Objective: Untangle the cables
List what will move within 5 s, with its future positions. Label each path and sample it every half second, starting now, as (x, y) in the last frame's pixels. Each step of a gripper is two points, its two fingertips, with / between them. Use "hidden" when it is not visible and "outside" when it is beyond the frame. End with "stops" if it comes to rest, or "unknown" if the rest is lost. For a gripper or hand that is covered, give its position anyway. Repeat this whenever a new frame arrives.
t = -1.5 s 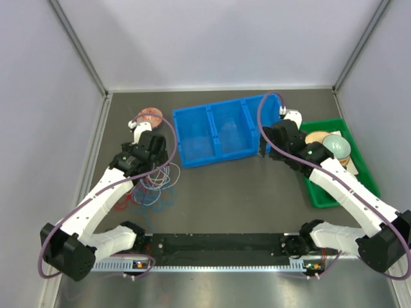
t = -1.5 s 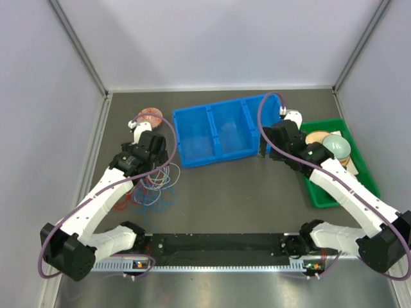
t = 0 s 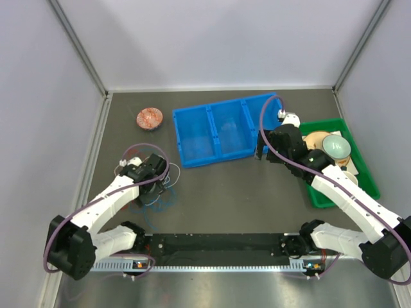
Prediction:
blue cable: (153, 205) (173, 191) (193, 177) (198, 188) (199, 189) (206, 188) (226, 186) (221, 158) (207, 131) (203, 115) (196, 109)
robot's left gripper: (143, 203)/(157, 193) (153, 172)/(153, 172) (190, 152)/(190, 152) (166, 166)/(186, 165) (177, 186)/(196, 186) (195, 186)/(195, 186) (227, 180)/(227, 180) (231, 120)/(231, 120) (203, 102)/(203, 102) (198, 99)/(198, 99) (188, 81)/(188, 81)
robot's right gripper: (256, 150)/(279, 152) (256, 149)/(279, 151) (258, 148)/(282, 151) (261, 150)/(284, 154) (258, 153)/(281, 157) (258, 153)/(281, 157) (268, 151)/(291, 157) (286, 152)/(310, 161) stops

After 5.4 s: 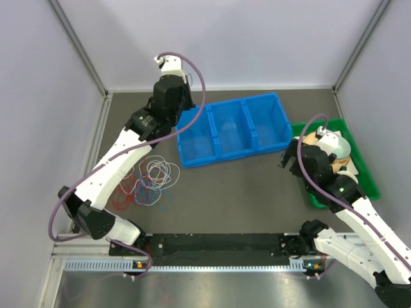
blue cable: (195, 117) (196, 135) (196, 144) stops
blue cable: (151, 188) (151, 188) (151, 188) (151, 188) (151, 188) (153, 184) (182, 145) (201, 122) (201, 130) (198, 140) (198, 142)
robot's left gripper: (187, 92)/(187, 92) (192, 118)/(193, 118) (179, 114)/(200, 111) (145, 163)/(166, 157) (142, 191)/(155, 184) (153, 180)/(153, 180) (186, 132)/(186, 132) (213, 101)/(213, 101) (206, 98)/(206, 98) (191, 124)/(205, 122) (171, 135)/(194, 132)
robot's right gripper: (284, 155)/(308, 164) (282, 155)/(306, 164) (281, 156)/(305, 164) (272, 154)/(295, 161) (267, 152)/(290, 159) (267, 153)/(290, 160) (272, 151)/(294, 159) (282, 152)/(305, 162) (281, 153)/(304, 163) (279, 160)/(302, 169) (277, 162)/(300, 170)

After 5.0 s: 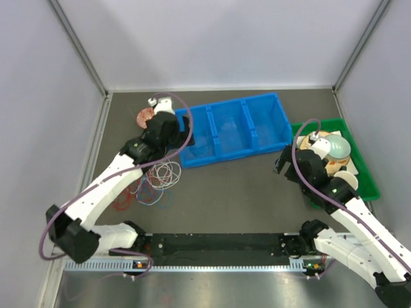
blue cable: (161, 198) (161, 198) (161, 198) (161, 193) (159, 156) (170, 122) (195, 121) (197, 126) (196, 135) (196, 138) (197, 139)
robot's left gripper: (168, 138)/(191, 134) (166, 187)/(187, 186) (163, 199)/(179, 197) (170, 198)/(170, 198) (169, 142)/(169, 142) (192, 93)/(192, 93) (209, 87)/(209, 87) (199, 97)/(199, 97) (201, 108)/(201, 108) (192, 113)/(192, 113) (187, 123)/(207, 123)

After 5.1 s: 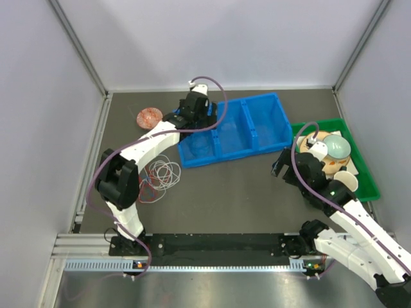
robot's left gripper: (193, 120)/(213, 122) (204, 120)/(217, 124) (202, 122)/(210, 125) (206, 126)/(207, 127) (191, 116)/(191, 116) (181, 130)/(196, 129) (156, 143)/(170, 140) (139, 169)/(150, 165) (146, 157)/(155, 150) (152, 151)/(158, 146) (150, 151)/(158, 144)

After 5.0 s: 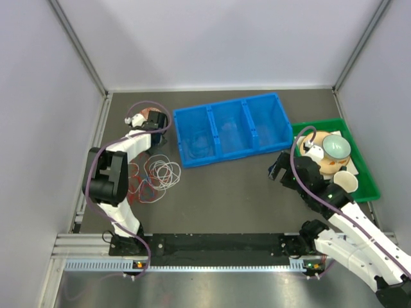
blue cable: (147, 170) (147, 170) (147, 170) (147, 170) (147, 170) (147, 170) (147, 159) (147, 142) (154, 112) (156, 108) (154, 108)
white cable: (156, 177) (156, 177) (156, 177) (156, 177) (156, 177) (156, 177) (155, 176) (155, 173) (157, 163) stops
red cable: (132, 187) (132, 187) (132, 187) (132, 187) (132, 187) (132, 187) (132, 185) (133, 181) (135, 174) stops
robot's left gripper: (151, 151)/(158, 144) (156, 150)/(156, 150) (151, 141)/(151, 141) (153, 160)/(161, 153) (154, 159)/(161, 152) (156, 153)/(162, 147) (159, 149)/(159, 149) (148, 88)/(148, 88) (158, 45)/(158, 45) (163, 45)/(163, 45) (155, 50)/(155, 50)
robot's right gripper: (270, 168)/(292, 176) (271, 168)/(292, 176) (270, 168)/(292, 176) (269, 169)/(290, 176) (268, 169)/(290, 177) (268, 170)/(289, 177) (268, 170)/(289, 177) (266, 170)/(287, 177) (254, 163)/(275, 168) (191, 156)/(210, 149) (146, 128)/(161, 117)

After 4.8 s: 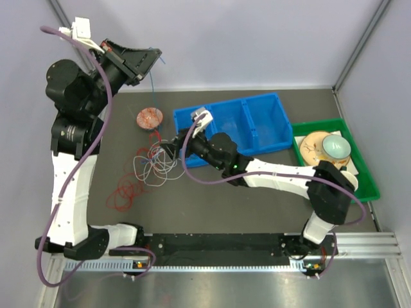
blue cable: (155, 109) (152, 107) (165, 121) (194, 145) (227, 166) (244, 175) (245, 175) (245, 173) (250, 165) (286, 126) (276, 155)
white cable: (159, 162) (159, 163) (166, 174) (169, 179) (174, 185) (177, 189) (178, 190) (183, 189) (185, 189) stops
red cable: (136, 174) (136, 175) (142, 184) (150, 189) (160, 193) (165, 195) (167, 196) (163, 192) stops
robot's left gripper: (158, 50)/(158, 50) (147, 55)/(147, 55) (140, 68)/(140, 68) (176, 108)/(176, 108) (201, 154)/(212, 155) (210, 175)/(223, 183) (220, 184)/(228, 190) (212, 173)/(212, 173) (182, 170)/(182, 170) (174, 178)/(174, 178) (181, 181)/(181, 181)
robot's right gripper: (160, 143)/(177, 131) (147, 120)/(147, 120) (180, 123)/(180, 123) (199, 154)/(199, 154) (240, 171)/(240, 171) (244, 171)/(245, 171) (245, 171)/(245, 171) (256, 170)/(256, 170) (264, 156)/(264, 156) (277, 129)/(277, 129) (277, 133)/(277, 133)

